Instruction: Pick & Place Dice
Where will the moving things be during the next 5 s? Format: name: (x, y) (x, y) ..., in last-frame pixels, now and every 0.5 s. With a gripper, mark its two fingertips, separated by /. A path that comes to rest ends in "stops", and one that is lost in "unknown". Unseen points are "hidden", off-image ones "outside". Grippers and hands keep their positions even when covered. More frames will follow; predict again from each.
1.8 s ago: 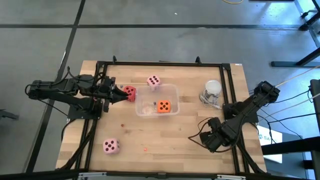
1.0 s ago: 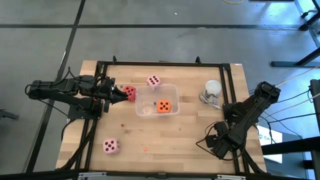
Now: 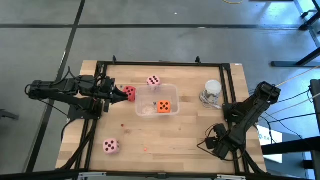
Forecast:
robot's left gripper: (128, 96)/(128, 98) (128, 96)/(128, 98) (128, 96)/(128, 98) (128, 96)/(128, 98) (128, 96)/(128, 98) (135, 93)/(134, 95) (142, 93)/(142, 96) (148, 81)/(150, 90) (156, 83)/(157, 93) (158, 88)/(158, 98) (157, 88)/(158, 96)
robot's right gripper: (216, 142)/(223, 141) (215, 140)/(222, 139) (217, 139)/(220, 139) (214, 142)/(216, 142) (203, 142)/(205, 142) (188, 131)/(189, 131) (180, 108)/(181, 107) (167, 91)/(167, 90) (159, 93)/(159, 92) (157, 92)/(157, 91) (157, 92)/(157, 91)

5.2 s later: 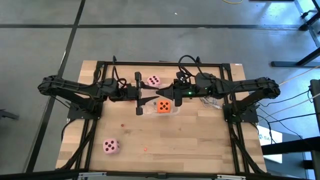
robot's left gripper: (157, 89)/(158, 96) (158, 90)/(158, 95) (158, 93)/(158, 94) (158, 92)/(158, 93) (156, 91)/(156, 92) (152, 83)/(152, 84) (151, 80)/(151, 80) (153, 88)/(153, 89) (154, 101)/(154, 101) stops
robot's right gripper: (157, 92)/(157, 91) (154, 94)/(154, 93) (154, 95)/(154, 93) (154, 94)/(155, 90) (154, 90)/(156, 86) (155, 85)/(158, 82) (156, 88)/(161, 84) (159, 98)/(163, 93) (164, 105)/(170, 100) stops

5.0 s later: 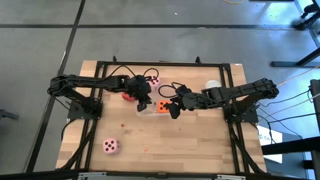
large pink die: (111, 146) (111, 146) (111, 146) (111, 146) (111, 146) (111, 146) (111, 146) (111, 148) (110, 154) (109, 156) (108, 158)
robot's left gripper: (152, 100)/(152, 102) (153, 98)/(153, 103) (141, 96)/(142, 101) (119, 108)/(119, 112) (107, 125)/(107, 131) (109, 135)/(108, 142) (110, 138)/(110, 145) (110, 140)/(109, 148) (110, 147)/(107, 154) (107, 151)/(106, 153) (108, 153)/(106, 156)
robot's right gripper: (165, 105)/(170, 100) (165, 105)/(170, 100) (167, 105)/(173, 100) (171, 99)/(177, 94) (172, 98)/(178, 93) (173, 102)/(179, 96) (174, 102)/(179, 96) stops

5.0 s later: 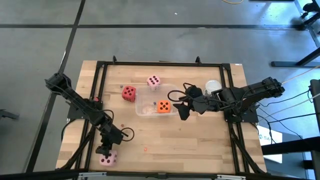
large pink die: (108, 158) (118, 140) (128, 122) (140, 102) (147, 94) (149, 98) (149, 105) (148, 107) stops
robot's left gripper: (108, 153)/(106, 156) (116, 141)/(115, 143) (124, 124)/(122, 126) (133, 98)/(133, 101) (143, 90)/(144, 92) (146, 95)/(146, 97) (148, 102)/(148, 104) (148, 106)/(147, 107) (148, 106)/(147, 108) (148, 100)/(147, 108) (150, 94)/(151, 102)

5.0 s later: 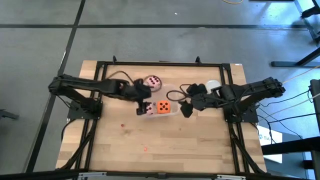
robot's left gripper: (150, 94)/(151, 102) (149, 88)/(149, 96) (147, 94)/(147, 103) (145, 93)/(146, 101) stops
robot's right gripper: (179, 102)/(184, 96) (192, 87)/(197, 81) (189, 94)/(190, 88) (183, 97)/(184, 91) (184, 97)/(184, 92) (184, 96)/(185, 91) (186, 97)/(186, 94) (185, 98)/(185, 94) stops

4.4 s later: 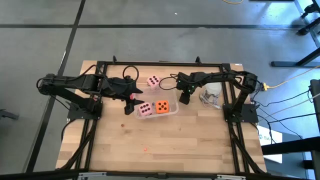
robot's left gripper: (143, 93)/(144, 101) (143, 93)/(144, 101) (142, 94)/(143, 102) (134, 91)/(134, 99) (129, 88)/(130, 96) stops
robot's right gripper: (183, 98)/(184, 95) (183, 97)/(184, 96) (184, 96)/(185, 95) (189, 89)/(190, 88) (184, 84)/(185, 83) (171, 90)/(172, 90) (162, 93)/(162, 91) (158, 99)/(159, 98) (157, 102)/(158, 101) (155, 105)/(158, 99) (155, 103)/(158, 98)

